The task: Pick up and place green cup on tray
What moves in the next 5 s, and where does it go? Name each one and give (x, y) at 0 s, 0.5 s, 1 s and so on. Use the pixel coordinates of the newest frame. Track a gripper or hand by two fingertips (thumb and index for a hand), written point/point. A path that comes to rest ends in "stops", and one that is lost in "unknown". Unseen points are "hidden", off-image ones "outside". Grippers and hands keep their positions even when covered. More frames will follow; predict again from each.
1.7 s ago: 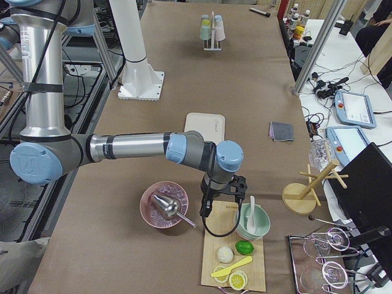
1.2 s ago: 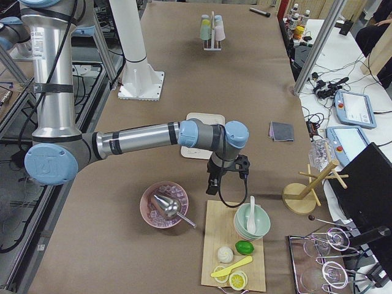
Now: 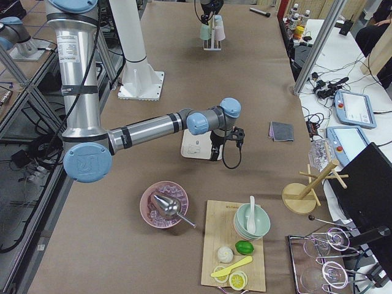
bystander's hand: outside outside outside outside outside outside outside outside (45, 131)/(41, 137) (49, 126)/(45, 131) (51, 123)/(48, 129)
robot's left gripper: (212, 15)/(205, 26) (206, 19)/(196, 28) (197, 24)/(188, 29) (197, 30)/(188, 30) (199, 34)/(192, 32) (200, 38)/(193, 35) (200, 38)/(193, 34) (204, 36)/(197, 31) stops
robot's right gripper: (213, 146)/(212, 161) (211, 148)/(209, 162) (205, 152)/(204, 164) (203, 152)/(203, 163) (202, 154)/(202, 161) (201, 156)/(201, 163) (201, 156)/(200, 161) (200, 158)/(200, 162) (200, 159)/(199, 163) (200, 160)/(199, 161) (200, 159)/(200, 160)

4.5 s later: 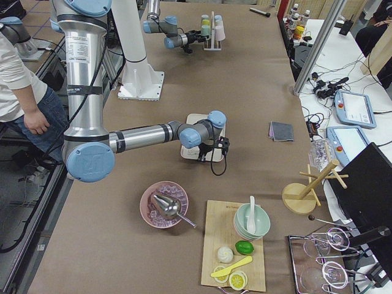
cream rectangular tray: (203, 137) (204, 135) (205, 132) (204, 128) (205, 121) (211, 105) (214, 91) (210, 81) (207, 76) (205, 76) (203, 77)
green cup: (205, 32) (205, 32) (205, 32) (206, 31) (206, 31) (206, 31) (206, 30) (206, 29) (206, 26) (207, 22) (208, 18)
bystander's hand: (49, 126)/(45, 131) (51, 123)/(48, 129) (53, 122)/(50, 128) (53, 123)/(49, 129) (52, 123)/(48, 130) (53, 122)/(50, 128) (53, 122)/(51, 128) (51, 123)/(49, 129) (49, 128)/(46, 134) (47, 137)/(44, 143) (46, 146)/(42, 151)
robot's left gripper: (206, 37)/(199, 33) (206, 37)/(199, 32) (206, 37)/(199, 33) (207, 37)/(201, 32) (208, 38)/(201, 33) (208, 38)/(202, 34) (208, 37)/(202, 34) (208, 36)/(203, 33) (208, 34)/(203, 31) (208, 31)/(203, 27) (209, 26)/(204, 23)
robot's right gripper: (200, 160)/(199, 161) (200, 159)/(200, 160) (201, 152)/(201, 153) (200, 149)/(200, 150) (202, 143)/(201, 144) (209, 127)/(209, 128) (213, 109)/(213, 110) (210, 96)/(210, 97) (204, 92)/(204, 92) (202, 90)/(202, 91) (201, 91)/(201, 92)

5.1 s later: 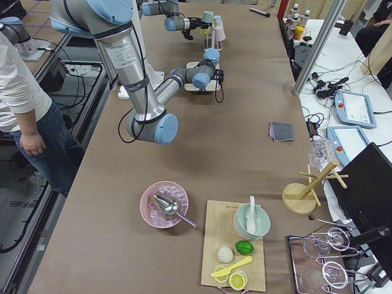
green cup: (208, 18) (210, 21) (213, 24) (216, 28) (217, 36) (218, 43) (219, 49) (217, 55) (217, 57) (215, 60) (212, 64)
robot's left gripper: (209, 25)/(204, 22) (209, 26)/(204, 23) (215, 29)/(208, 29) (219, 33)/(212, 35) (221, 37)/(214, 42) (223, 43)/(216, 50) (224, 48)/(217, 55) (222, 56)/(215, 62) (221, 58)/(215, 64) (219, 65)/(213, 70) (217, 67)/(211, 71)
robot's right gripper: (201, 92)/(201, 92) (200, 93)/(200, 93) (203, 90)/(202, 97) (212, 91)/(211, 104) (222, 102)/(223, 116) (221, 123)/(225, 138) (214, 143)/(218, 159) (210, 158)/(214, 175) (206, 167)/(210, 185) (208, 176)/(209, 196) (214, 186)/(213, 207)

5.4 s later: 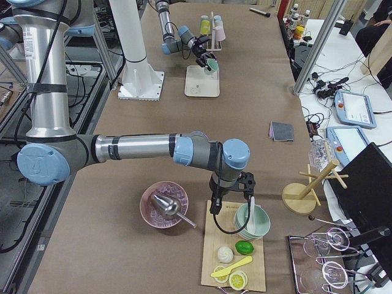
green cup: (211, 66) (211, 69) (211, 70) (211, 70) (211, 70) (211, 70) (211, 71) (211, 72) stops

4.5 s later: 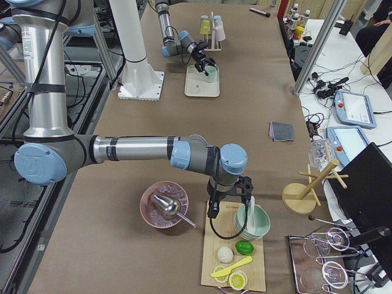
robot's left gripper: (215, 71)/(207, 76) (215, 70)/(206, 75) (217, 67)/(207, 72) (224, 57)/(215, 62) (237, 47)/(229, 53) (245, 30)/(241, 36) (251, 13)/(250, 18) (250, 3)/(250, 9) outside/(245, 3) outside/(232, 3) outside/(223, 4)

